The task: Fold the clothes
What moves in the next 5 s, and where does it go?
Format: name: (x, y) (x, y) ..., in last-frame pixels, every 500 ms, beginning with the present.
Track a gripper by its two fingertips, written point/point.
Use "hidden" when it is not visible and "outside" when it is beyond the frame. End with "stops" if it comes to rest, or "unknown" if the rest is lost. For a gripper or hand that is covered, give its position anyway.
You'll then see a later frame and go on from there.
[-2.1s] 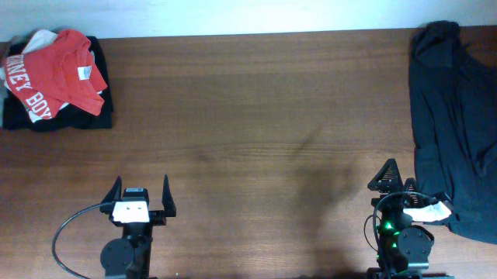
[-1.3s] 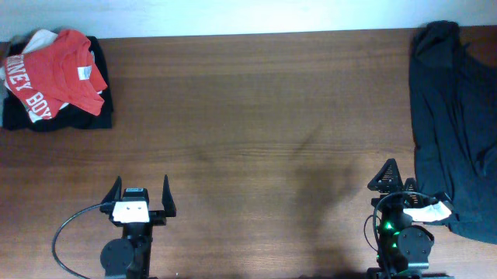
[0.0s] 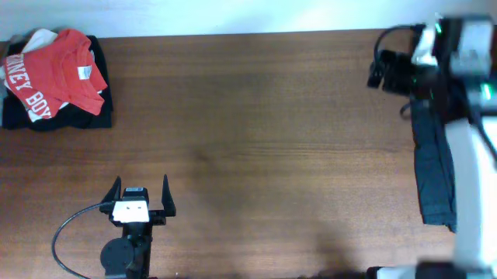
dark green Nike T-shirt: (458, 136) (458, 136) (457, 136) (377, 149) (272, 166) stops
robot's left gripper: (120, 179)/(163, 176) (120, 179)/(163, 176) (120, 179)/(163, 176) (120, 179)/(163, 176) (120, 179)/(163, 176) (121, 178)/(164, 176) (171, 133)/(204, 152) (186, 89)/(224, 84) (184, 107)/(210, 100) (186, 122)/(207, 117) (189, 128)/(189, 128)
robot's right gripper: (372, 65)/(416, 76) (426, 91)/(452, 98) (416, 106)/(423, 108) (308, 105)/(309, 105) (224, 171)/(249, 163) (318, 107)/(351, 117) stops

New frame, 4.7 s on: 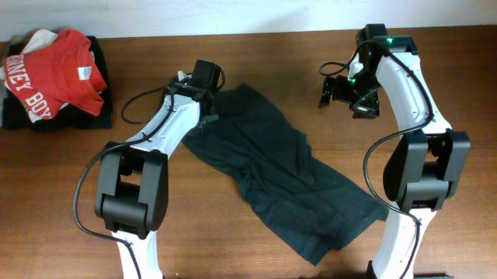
dark green Nike T-shirt: (272, 166) (271, 166) (269, 166) (267, 166) (267, 166) (266, 165) (265, 165) (264, 165) (262, 160) stops
robot's left gripper: (189, 116)/(201, 114) (184, 139)/(184, 139) (156, 157)/(156, 157) (150, 157)/(150, 157) (139, 157)/(139, 157) (135, 158)/(135, 158) (131, 157)/(136, 156) (130, 159)/(143, 154) (143, 156)/(156, 150) (145, 154)/(164, 148) (144, 139)/(144, 139)
robot's right gripper: (321, 106)/(353, 116) (321, 106)/(353, 116) (321, 106)/(353, 116) (321, 106)/(353, 116) (311, 104)/(341, 117) (294, 133)/(335, 137) (320, 169)/(360, 174) (310, 215)/(346, 226) (334, 199)/(336, 199) (335, 193)/(338, 194) (338, 190)/(339, 190)

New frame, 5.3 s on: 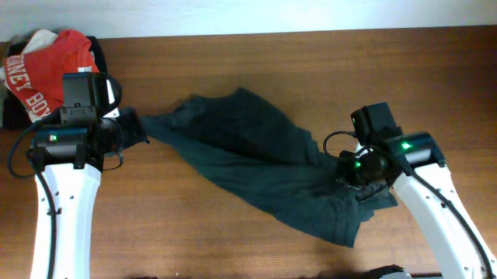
dark green Nike T-shirt: (269, 162) (269, 162) (264, 167) (264, 155) (275, 102) (273, 127) (283, 139) (281, 143) stops
robot's left gripper: (129, 130)/(129, 130) (126, 133)/(126, 133) (80, 132)/(80, 132) (101, 29)/(101, 29) (132, 118)/(132, 118) (120, 172)/(120, 172) (142, 190)/(142, 190) (162, 144)/(162, 143) (150, 76)/(184, 62) (205, 63)/(231, 66) (195, 78)/(195, 78)
robot's right gripper: (343, 180)/(350, 182) (335, 182)/(350, 185) (396, 155)/(396, 155) (372, 19)/(372, 19) (389, 129)/(389, 129) (388, 192)/(388, 192) (412, 189)/(412, 189) (396, 189)/(397, 190) (397, 130)/(429, 157) (345, 157)/(381, 170) (349, 143)/(385, 155)

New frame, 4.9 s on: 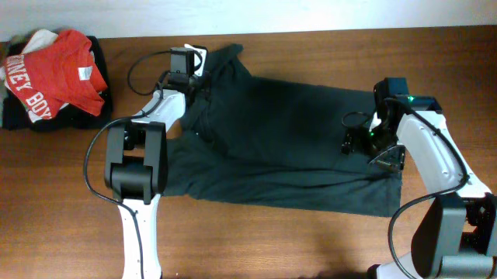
dark green Nike T-shirt: (279, 143) (274, 139) (273, 149) (271, 159) (269, 169) (266, 175) (262, 175) (260, 172) (260, 173) (254, 177) (248, 191)
robot's left gripper: (200, 75)/(204, 76) (187, 84)/(187, 84) (187, 89)/(187, 89) (170, 101)/(170, 101) (174, 170)/(174, 170) (171, 148)/(173, 148) (160, 193)/(160, 193) (132, 190)/(132, 190) (164, 158)/(177, 155) (163, 169)/(163, 169) (161, 207)/(161, 207)
robot's right gripper: (344, 155)/(379, 167) (371, 93)/(402, 98) (372, 90)/(376, 90) (400, 107)/(401, 107) (397, 175)/(398, 175) (365, 165)/(395, 180) (334, 179)/(342, 182) (344, 179)/(345, 180) (345, 140)/(369, 147) (343, 146)/(366, 153) (346, 169)/(350, 170)

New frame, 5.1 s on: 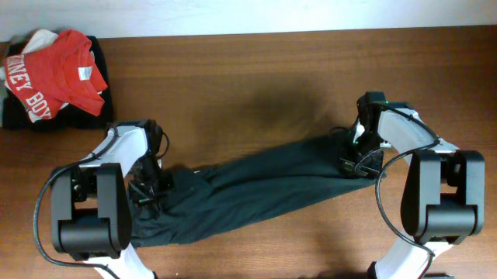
dark green Nike T-shirt: (247, 194) (272, 166) (269, 160) (270, 160) (270, 158) (248, 159) (249, 159) (249, 159) (251, 159) (257, 158) (259, 158)
robot's left gripper: (160, 213)/(162, 212) (151, 181)/(183, 169) (121, 141)/(159, 128) (134, 151)/(170, 138) (135, 149)/(171, 137) (135, 149)/(171, 137) (139, 156)/(174, 143) (148, 156)/(177, 144) (192, 160)/(201, 156) (227, 144)/(227, 144) (283, 142)/(288, 143)
robot's right gripper: (345, 173)/(348, 174) (392, 178)/(392, 178) (406, 149)/(436, 175) (360, 161)/(388, 179) (377, 147)/(378, 147) (272, 153)/(296, 150) (269, 169)/(270, 169) (292, 140)/(328, 140) (292, 141)/(328, 141) (269, 169)/(300, 171) (318, 143)/(338, 158)

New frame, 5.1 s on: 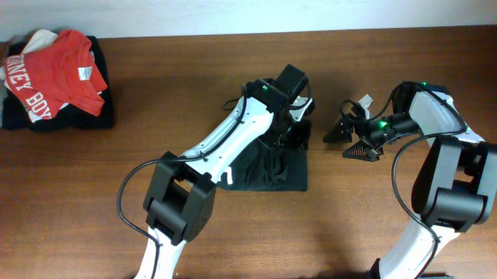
dark green Nike T-shirt: (259, 158) (259, 158) (299, 155) (313, 156) (318, 155) (323, 153) (323, 153) (329, 159) (333, 168) (336, 172) (339, 173)
robot's left gripper: (298, 144)/(305, 145) (156, 136)/(187, 129) (160, 154)/(195, 146) (162, 153)/(196, 145) (170, 152)/(206, 147) stops
robot's right gripper: (324, 140)/(342, 155) (249, 166)/(274, 165) (319, 154)/(328, 153) (337, 132)/(375, 139) (317, 128)/(329, 131) (369, 132)/(390, 138) (346, 162)/(351, 163) (360, 159)/(362, 159) (365, 189)/(365, 189) (360, 203)/(361, 203) (341, 198)/(357, 201)

